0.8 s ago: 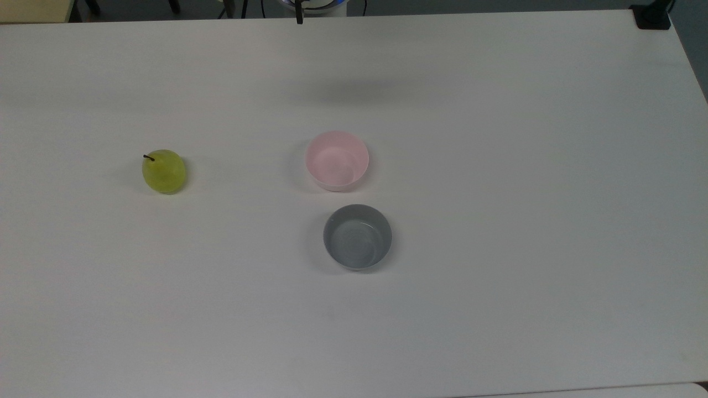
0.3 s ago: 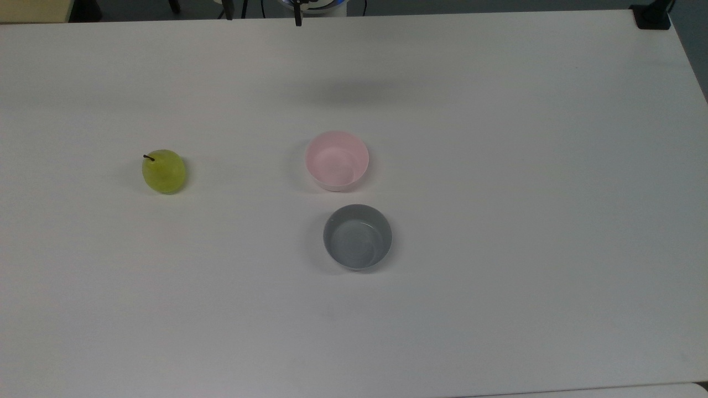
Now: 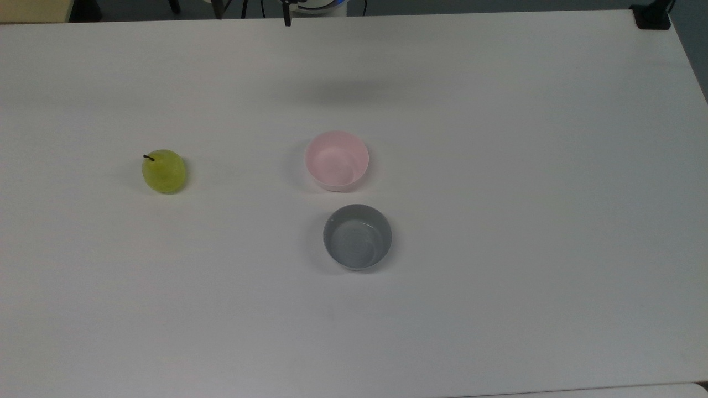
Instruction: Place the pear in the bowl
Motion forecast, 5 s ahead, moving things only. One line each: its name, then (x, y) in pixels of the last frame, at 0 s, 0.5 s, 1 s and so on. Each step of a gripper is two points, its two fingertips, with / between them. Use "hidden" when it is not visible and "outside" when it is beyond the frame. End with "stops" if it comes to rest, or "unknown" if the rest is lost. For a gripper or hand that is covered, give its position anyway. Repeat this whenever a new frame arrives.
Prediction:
green pear: (165, 171) (165, 171) (165, 171) (165, 171) (165, 171) (167, 172) (153, 155) (151, 114) (277, 118) (331, 127) (337, 152)
gripper: (223, 18)/(285, 24) (171, 35)/(232, 38) (119, 91)/(176, 93) (131, 145)/(183, 145) (144, 175)/(193, 174) (147, 177)/(186, 177) (133, 159)/(174, 159) (125, 115)/(172, 117) (250, 121)/(297, 121) (312, 127)/(355, 124) (318, 160)/(357, 158)

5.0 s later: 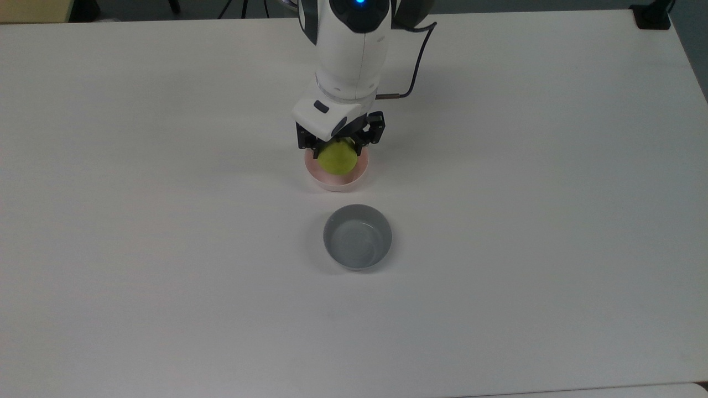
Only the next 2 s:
gripper: (318, 161)/(357, 159) (321, 168)/(359, 166) (317, 167)/(364, 166) (316, 163)/(365, 162) (306, 110)/(362, 111)

